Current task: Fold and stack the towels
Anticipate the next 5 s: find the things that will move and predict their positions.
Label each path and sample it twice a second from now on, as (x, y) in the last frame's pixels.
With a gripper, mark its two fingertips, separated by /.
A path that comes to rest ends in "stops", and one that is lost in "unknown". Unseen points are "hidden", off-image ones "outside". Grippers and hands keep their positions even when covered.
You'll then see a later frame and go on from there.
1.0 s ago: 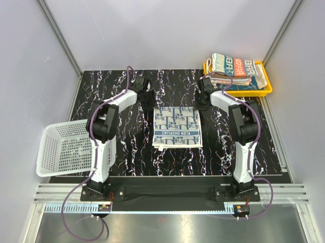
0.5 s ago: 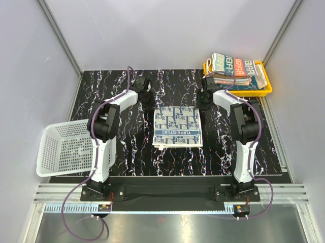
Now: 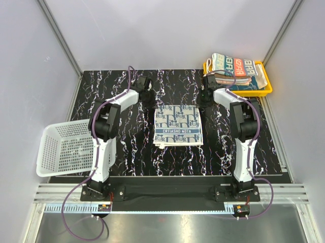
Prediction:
robot's left gripper: (157, 107)/(157, 107) (156, 101)/(156, 101) (153, 105)/(153, 105) (153, 116)/(153, 116) (153, 122)/(153, 122) (149, 126)/(153, 124) (159, 121)/(162, 120) (158, 133)/(161, 132) (158, 133)/(161, 132) (157, 133)/(160, 132) (157, 132)/(162, 131)
robot's right gripper: (197, 107)/(197, 107) (198, 102)/(198, 102) (200, 105)/(200, 105) (200, 115)/(200, 115) (200, 121)/(200, 121) (199, 124)/(202, 125) (197, 121)/(200, 122) (195, 131)/(199, 132) (194, 122)/(201, 124) (191, 125)/(199, 127) (196, 122)/(196, 122)

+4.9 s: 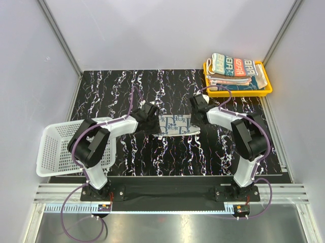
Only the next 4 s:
blue and white patterned towel: (177, 125) (184, 100) (192, 83) (200, 69) (208, 56) (215, 52) (223, 55) (227, 59) (227, 60)
robot's left gripper: (157, 133)/(161, 132) (153, 109)/(161, 107) (137, 112)/(145, 111) (137, 116)/(146, 116) (139, 117)/(147, 117) stops
robot's right gripper: (194, 124)/(194, 124) (196, 90)/(196, 90) (210, 61)/(210, 61) (214, 45)/(214, 45) (219, 40)/(219, 40) (226, 36)/(226, 36) (234, 39)/(234, 39) (242, 51)/(246, 50) (232, 62)/(247, 64)

